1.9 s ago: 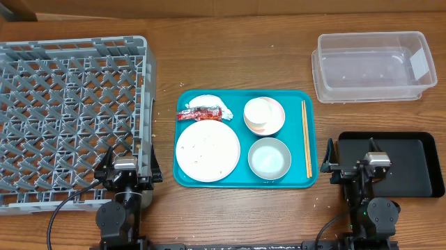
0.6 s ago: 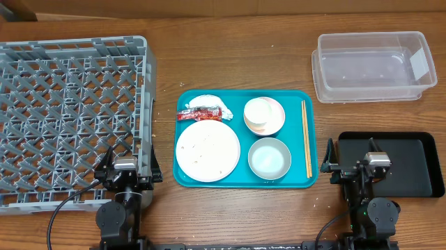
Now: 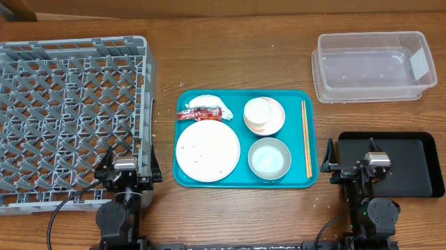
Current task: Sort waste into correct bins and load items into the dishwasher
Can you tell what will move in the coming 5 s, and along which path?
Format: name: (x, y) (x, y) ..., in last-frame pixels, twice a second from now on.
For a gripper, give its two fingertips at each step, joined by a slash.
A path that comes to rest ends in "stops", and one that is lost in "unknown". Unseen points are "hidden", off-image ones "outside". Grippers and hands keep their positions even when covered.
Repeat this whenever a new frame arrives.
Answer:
robot's left gripper: (113, 148)/(152, 147) (181, 157)/(188, 165) (168, 155)/(178, 177) (128, 165)/(165, 156) (115, 131)/(158, 130) (194, 130)/(233, 140) (205, 129)/(246, 143) (208, 129)/(246, 143) (178, 121)/(218, 119) (191, 132)/(231, 127) (203, 144)/(241, 142)

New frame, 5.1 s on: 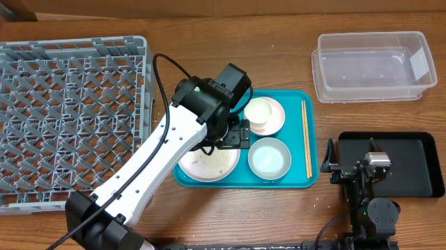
pale grey bowl: (269, 158) (269, 158) (269, 158) hidden (269, 158) (269, 158) (270, 159) (272, 160) (191, 100) (123, 54) (108, 63)
robot's left gripper: (203, 146)/(241, 145) (178, 127)/(219, 122) (237, 141)/(264, 146) (258, 175)/(280, 184) (266, 168)/(283, 185) (272, 168)/(282, 181) (275, 177)/(275, 178) (285, 173)/(285, 173) (250, 98)/(250, 98) (104, 38)/(104, 38) (70, 57)/(70, 57)

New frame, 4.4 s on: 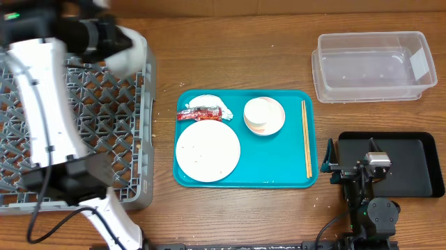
pale grey bowl: (126, 52) (111, 62) (96, 71) (84, 81) (83, 93) (83, 96) (83, 96) (83, 96) (81, 103) stops
robot's left gripper: (126, 42)/(126, 42) (72, 56)/(72, 56) (74, 62)/(74, 62) (60, 78)/(60, 78) (56, 101)/(51, 82) (45, 105)/(44, 87) (56, 75)/(56, 75) (76, 83)/(76, 83) (69, 103)/(69, 103) (78, 71)/(78, 71) (187, 65)/(213, 64)

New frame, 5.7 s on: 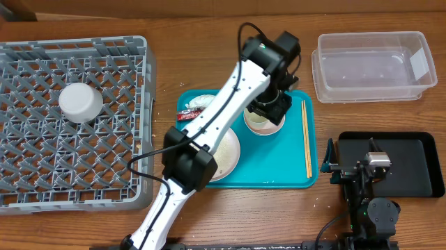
white cup: (258, 113) (258, 113) (258, 113) (258, 112) (259, 112) (226, 74) (181, 52) (118, 67) (87, 83) (85, 101) (82, 119)
robot's left gripper: (263, 115)/(278, 124) (262, 117)/(273, 124) (265, 113)/(275, 119) (266, 115)/(273, 119) (269, 118)/(269, 118) (270, 79)/(270, 79) (166, 33)/(166, 33) (105, 49)/(105, 49) (55, 90)/(55, 90) (61, 119)/(61, 119) (71, 115)/(70, 115)

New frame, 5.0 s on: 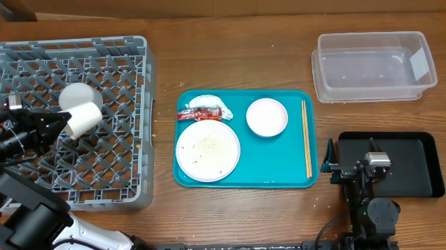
white cup: (82, 120) (82, 120) (75, 121) (58, 127) (62, 117) (76, 117) (71, 120) (68, 126) (71, 136) stops
robot's left gripper: (71, 115)/(71, 115) (74, 115)/(74, 115) (58, 122)/(58, 121) (47, 128)/(47, 128) (54, 115)/(54, 115) (66, 115)/(66, 115) (65, 123)/(65, 123) (62, 155)/(64, 138) (41, 164)/(44, 133) (40, 132)/(40, 132) (59, 115)/(59, 115)

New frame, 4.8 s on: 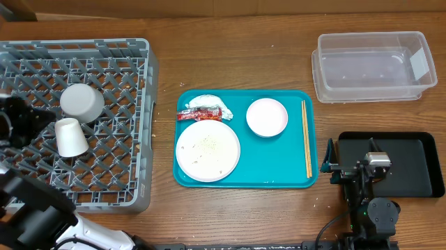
white cup: (71, 138) (71, 138) (71, 138) (72, 145) (72, 145) (72, 145) (72, 146) (73, 146) (73, 147) hidden hidden
robot's left gripper: (56, 115)/(56, 115) (54, 112)/(55, 112) (62, 119)/(62, 119) (51, 145)/(51, 145) (38, 121)/(38, 121) (56, 131)/(56, 130) (59, 140)/(59, 140) (63, 142)/(63, 142) (79, 90)/(88, 70) (175, 99)/(209, 95) (208, 124)/(249, 135)

